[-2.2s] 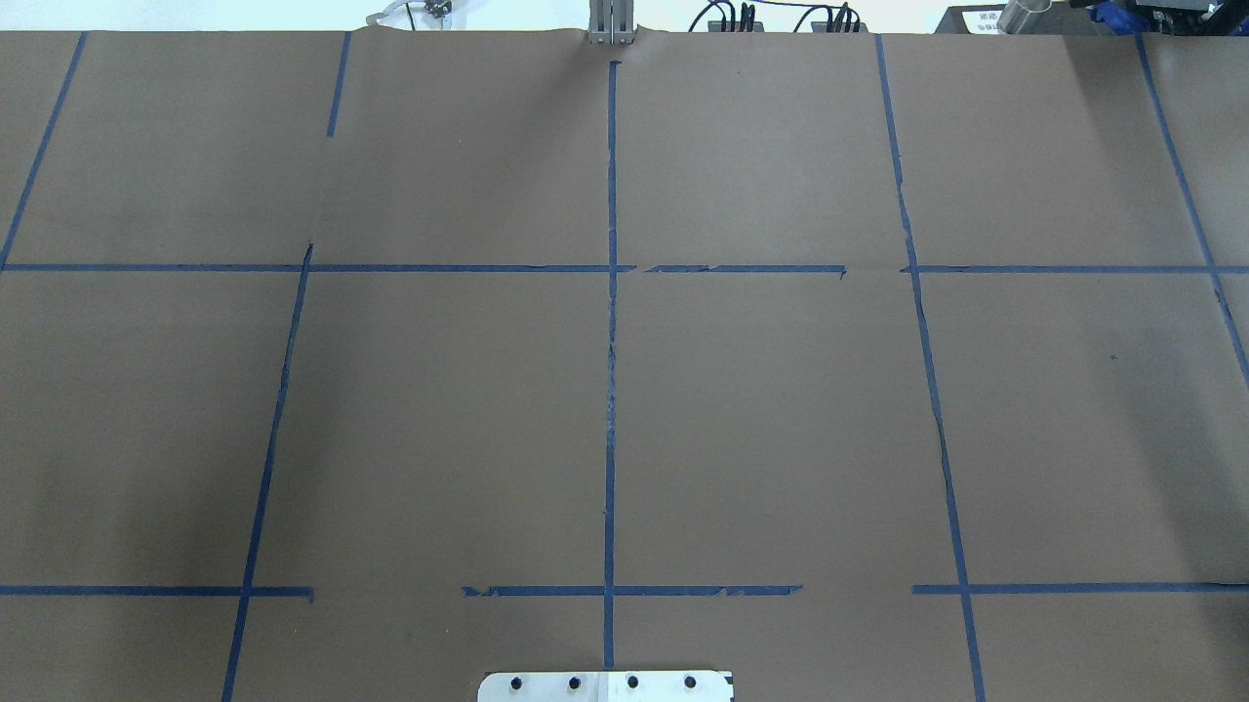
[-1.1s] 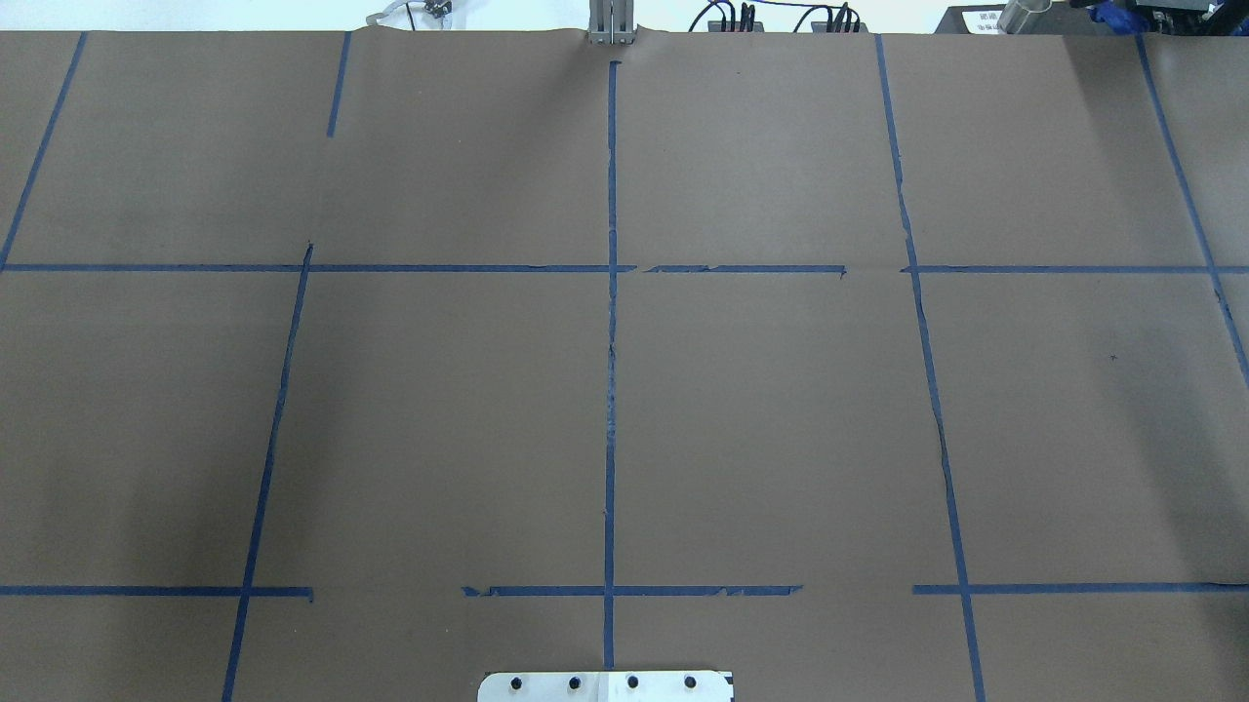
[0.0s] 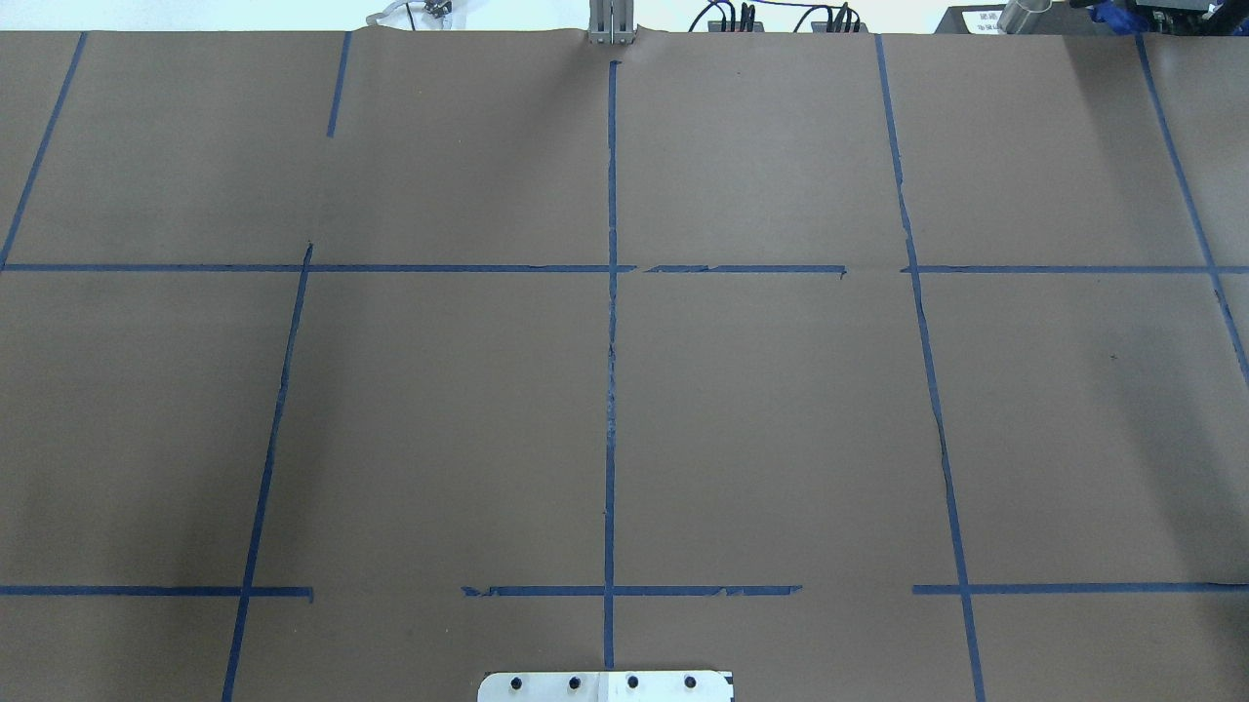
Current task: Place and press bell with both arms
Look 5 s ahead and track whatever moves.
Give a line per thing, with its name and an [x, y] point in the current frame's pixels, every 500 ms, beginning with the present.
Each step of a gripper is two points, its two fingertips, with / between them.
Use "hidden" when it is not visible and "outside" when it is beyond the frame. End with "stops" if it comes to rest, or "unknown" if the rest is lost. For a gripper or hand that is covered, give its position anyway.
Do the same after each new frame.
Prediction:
light blue bell: hidden hidden hidden hidden hidden hidden hidden hidden [127, 452] [346, 357] [482, 327]
robot's left gripper: outside outside outside outside outside outside outside outside [143, 438]/[184, 442] [342, 343]/[390, 343] [512, 322]/[562, 321]

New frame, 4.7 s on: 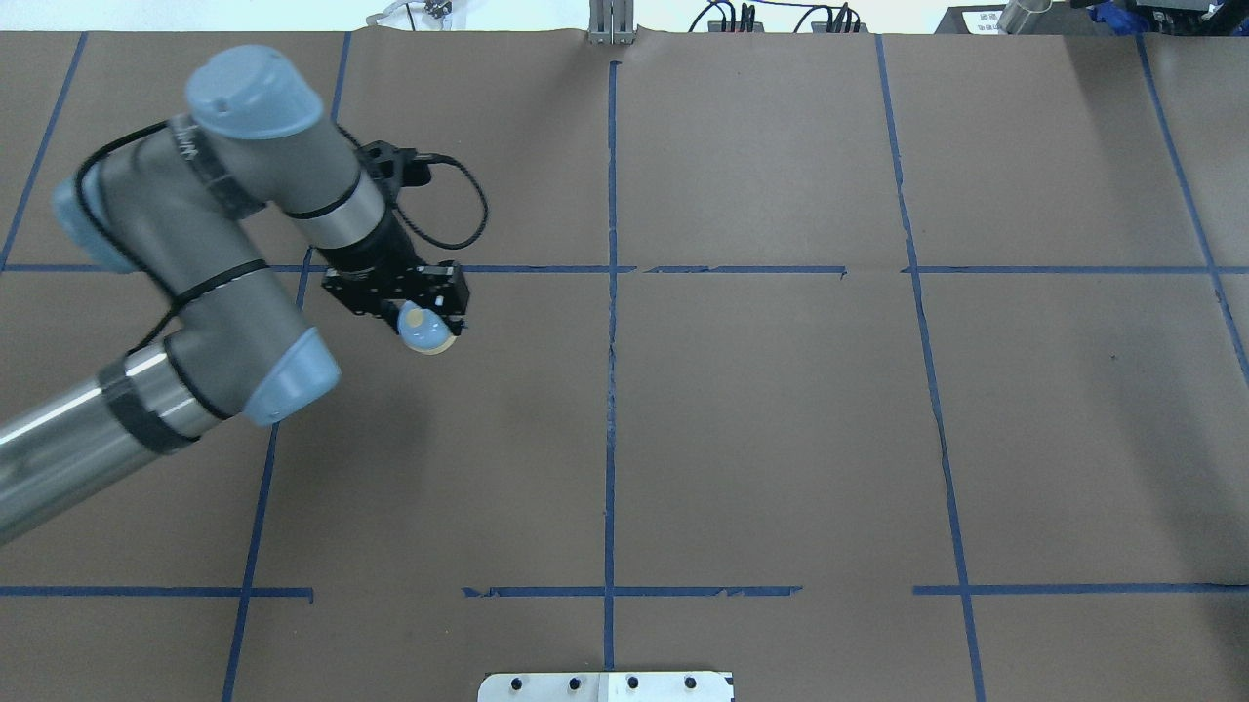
light blue bell: [427, 326] [510, 328] [593, 331] [608, 330] stops
robot's left gripper: [407, 327]/[456, 327] [542, 330]/[592, 328] [584, 332]/[633, 331] [585, 334]/[633, 334] [578, 315]/[648, 314] [559, 251]/[633, 241] [407, 234]/[482, 222] [242, 252]/[318, 253] [160, 264]/[238, 267] [149, 267]/[227, 269] [147, 266]/[226, 269]
robot's right gripper: outside outside outside outside outside outside [1073, 233]/[1153, 235] [746, 237]/[831, 254] [614, 275]/[659, 291] [613, 315]/[613, 315] [611, 320]/[611, 320]

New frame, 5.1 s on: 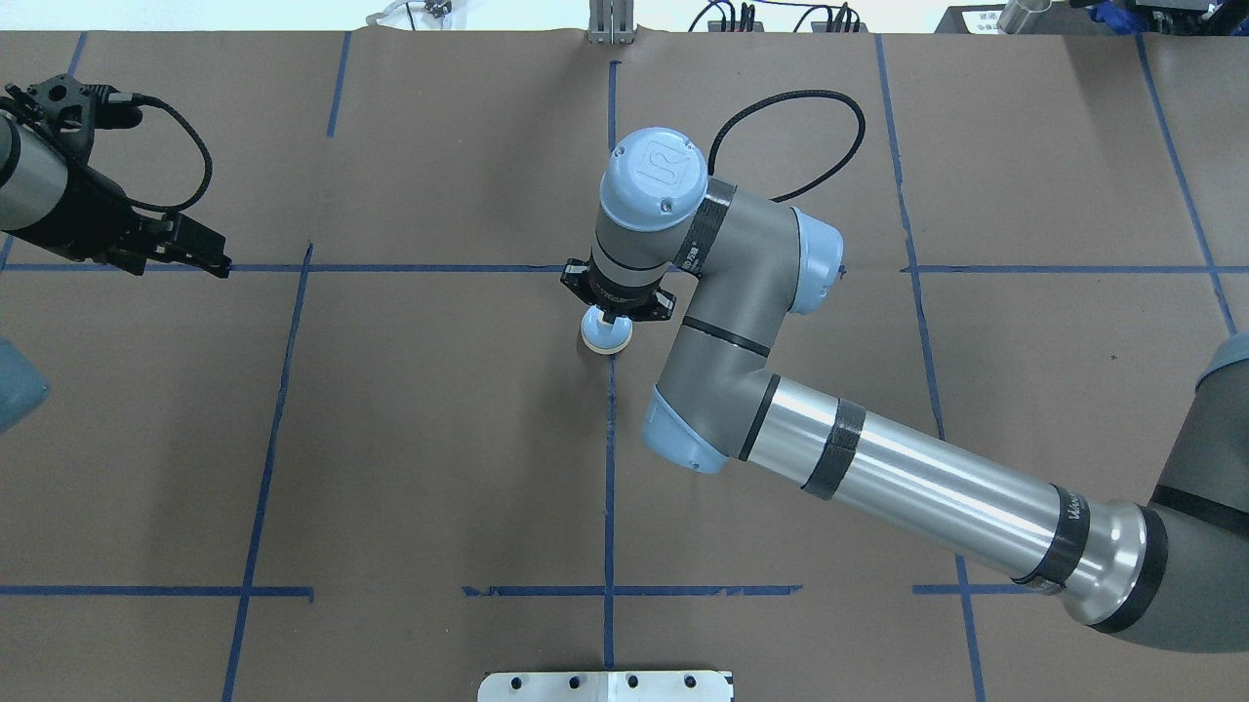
robot's left gripper: [147, 266]/[225, 268] [147, 265]/[225, 268] [146, 266]/[225, 269] [111, 267]/[188, 278] outside/[9, 283] outside outside outside outside outside outside
robot's right gripper: [611, 320]/[611, 320] [609, 325]/[609, 325] [655, 285]/[655, 285] [861, 273]/[884, 282] [1086, 272]/[1164, 288] outside outside outside outside outside outside

